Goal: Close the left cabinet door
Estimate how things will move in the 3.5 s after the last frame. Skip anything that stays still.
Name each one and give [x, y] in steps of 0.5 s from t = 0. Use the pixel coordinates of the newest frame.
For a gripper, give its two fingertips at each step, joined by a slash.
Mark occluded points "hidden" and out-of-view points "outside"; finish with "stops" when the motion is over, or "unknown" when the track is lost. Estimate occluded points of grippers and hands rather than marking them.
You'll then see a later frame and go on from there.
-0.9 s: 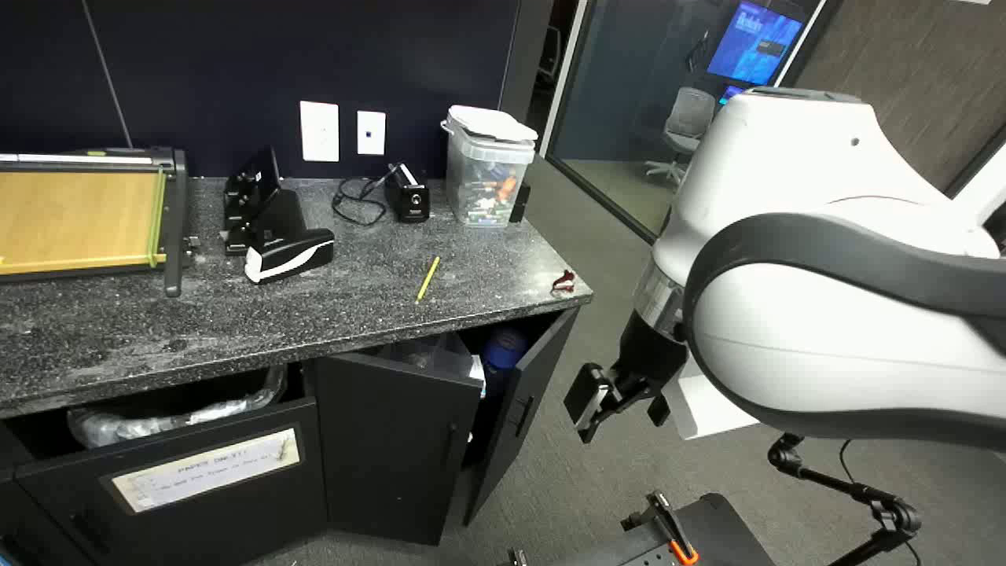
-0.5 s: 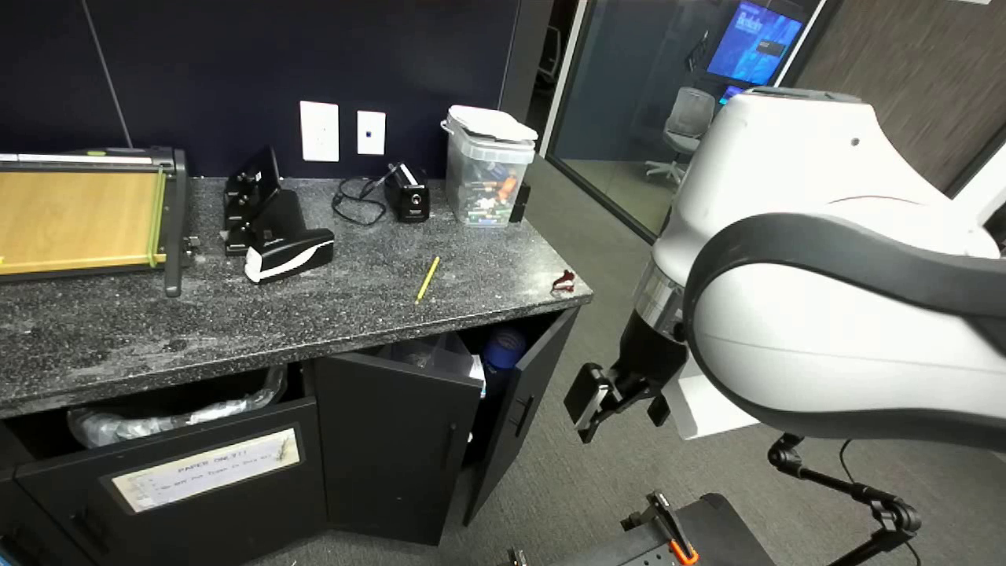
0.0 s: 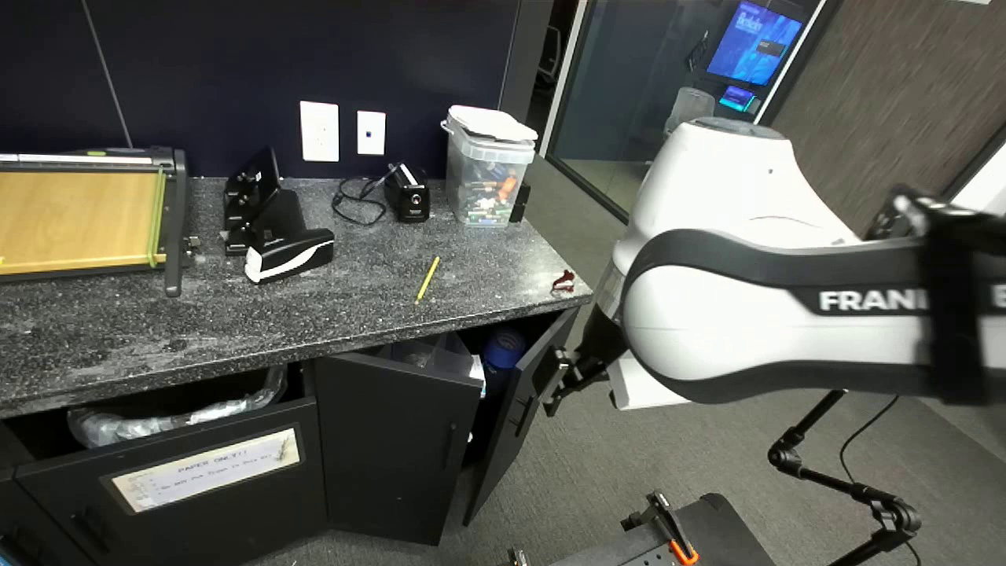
black cabinet door: [393, 448] [393, 448] [393, 448] [393, 448] [393, 448] [389, 441] [385, 434] [382, 428]
gripper: [615, 400]/[555, 408] [549, 412]/[496, 416] [507, 436]/[461, 440] [472, 463]/[429, 471] [456, 446]/[433, 451] [458, 419]/[450, 420] [455, 396]/[447, 397] [461, 382]/[442, 384]

